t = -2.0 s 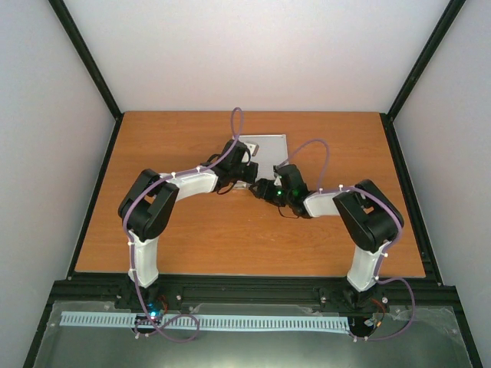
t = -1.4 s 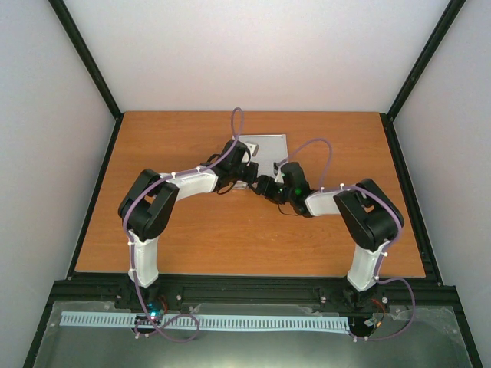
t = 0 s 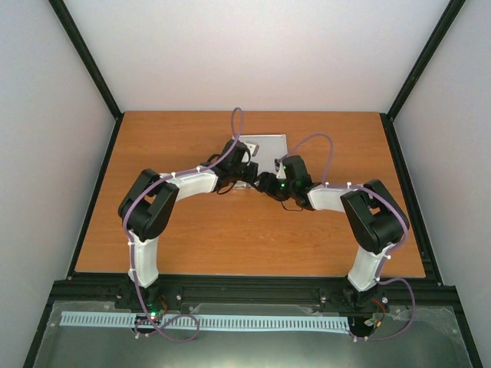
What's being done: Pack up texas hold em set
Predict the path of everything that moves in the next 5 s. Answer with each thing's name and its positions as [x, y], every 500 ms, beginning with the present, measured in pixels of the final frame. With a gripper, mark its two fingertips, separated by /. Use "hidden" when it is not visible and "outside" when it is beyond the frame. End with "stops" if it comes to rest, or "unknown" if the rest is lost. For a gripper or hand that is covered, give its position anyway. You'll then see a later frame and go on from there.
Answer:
robot's left gripper: [256, 172]/[256, 172] [256, 172]/[256, 172] [256, 172]/[256, 172] [255, 172]/[255, 172] [255, 172]/[255, 172] [252, 174]/[252, 174] [230, 173]/[230, 173] [241, 137]/[241, 137] [249, 152]/[249, 152] [265, 162]/[265, 162] [265, 171]/[265, 171]
robot's right gripper: [251, 182]/[263, 188] [253, 180]/[264, 186] [257, 173]/[270, 177] [259, 185]/[272, 185] [273, 195]/[282, 195] [270, 195]/[278, 195] [273, 193]/[289, 195] [269, 185]/[284, 187] [262, 189]/[275, 191] [263, 196]/[276, 198] [274, 181]/[290, 183]

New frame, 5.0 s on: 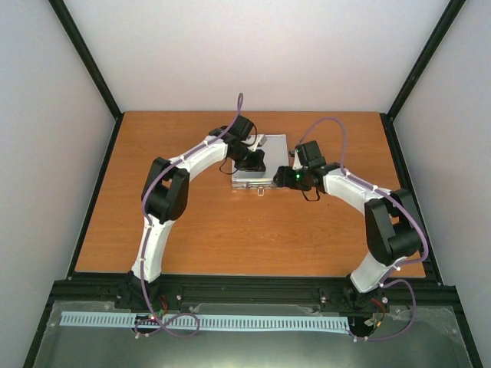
robot's left gripper: [265, 171]/[265, 171] [265, 171]/[265, 171] [266, 172]/[266, 172] [261, 173]/[261, 173] [243, 163]/[243, 163] [238, 163]/[238, 163] [243, 167]/[243, 167] stops
robot's right gripper: [274, 179]/[290, 182] [273, 177]/[287, 180] [267, 189]/[279, 190] [260, 190]/[271, 192] [259, 186]/[272, 188] [275, 181]/[287, 184] [260, 189]/[273, 190] [251, 188]/[264, 190] [249, 193]/[262, 192] [254, 188]/[269, 186] [260, 186]/[265, 185]

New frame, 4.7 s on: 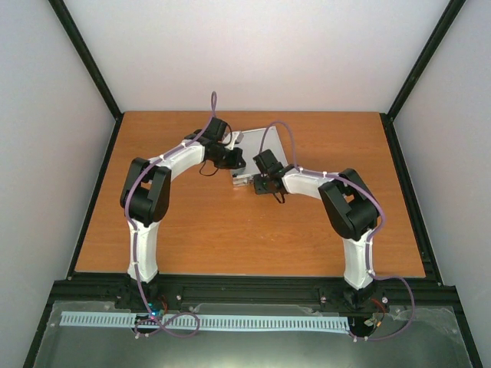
silver aluminum poker case: [255, 156] [257, 157] [258, 157] [258, 157] [257, 155] [256, 152] [255, 151] [254, 149] [251, 146] stops
robot's left gripper: [245, 167]/[245, 167] [245, 168]/[245, 168] [247, 168]/[247, 168] [260, 162]/[260, 162] [262, 166]/[262, 166] [262, 164]/[262, 164] [262, 164]/[262, 164] [262, 163]/[262, 163] [258, 162]/[258, 162] [249, 156]/[249, 156] [228, 112]/[235, 110]
robot's right gripper: [259, 186]/[267, 185] [261, 187]/[266, 187] [263, 187]/[268, 186] [263, 186]/[268, 185] [264, 183]/[267, 183] [266, 179]/[267, 179] [266, 173]/[266, 173] [266, 172]/[266, 172] [260, 153]/[261, 153] [265, 141]/[266, 142] [273, 118]/[289, 122]

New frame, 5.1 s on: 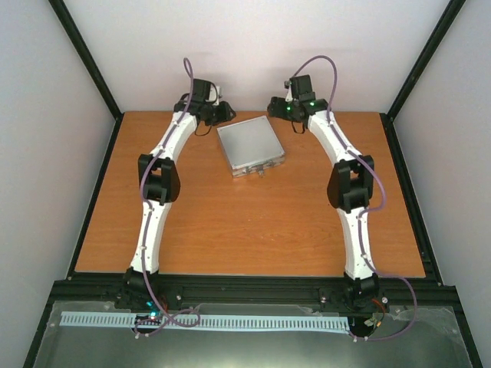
silver aluminum poker case: [251, 146] [251, 146] [251, 146] [251, 154] [250, 177] [249, 199] [249, 213] stops
robot's left gripper: [229, 117]/[236, 115] [231, 121]/[238, 118] [224, 123]/[233, 120] [223, 132]/[230, 130] [221, 172]/[228, 171] [204, 181]/[215, 180] [223, 160]/[228, 161] [244, 188]/[244, 188] [249, 199]/[249, 199] [260, 193]/[260, 193] [260, 188]/[260, 188]
robot's right gripper: [267, 109]/[285, 113] [261, 126]/[275, 132] [259, 126]/[273, 132] [259, 131]/[271, 136] [252, 160]/[264, 163] [247, 183]/[261, 184] [266, 171]/[287, 170] [280, 221]/[299, 225] [280, 228]/[295, 234] [292, 222]/[303, 226] [295, 226]/[305, 229]

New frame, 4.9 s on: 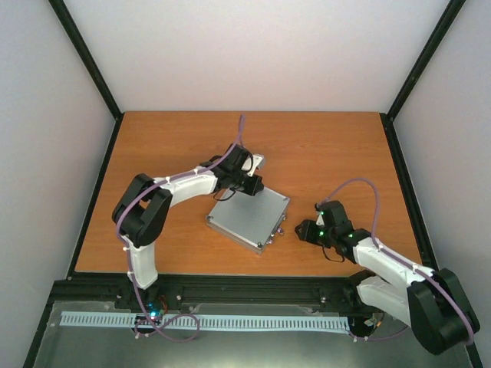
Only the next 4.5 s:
silver aluminum poker case: [248, 213] [243, 213] [235, 211] [230, 210] stops
robot's left gripper: [261, 188]/[261, 188] [246, 198]/[246, 198] [240, 199]/[240, 199] [240, 198]/[240, 198] [243, 196]/[243, 196] [243, 196]/[243, 196] [243, 196]/[243, 196] [244, 196]/[244, 196] [246, 195]/[246, 195] [247, 194]/[247, 194]
robot's right gripper: [296, 229]/[307, 232] [280, 220]/[290, 222] [269, 220]/[279, 221] [264, 223]/[274, 223] [260, 240]/[274, 233] [257, 234]/[271, 226] [254, 234]/[264, 226] [253, 233]/[263, 225] [254, 236]/[263, 229] [251, 231]/[260, 225]

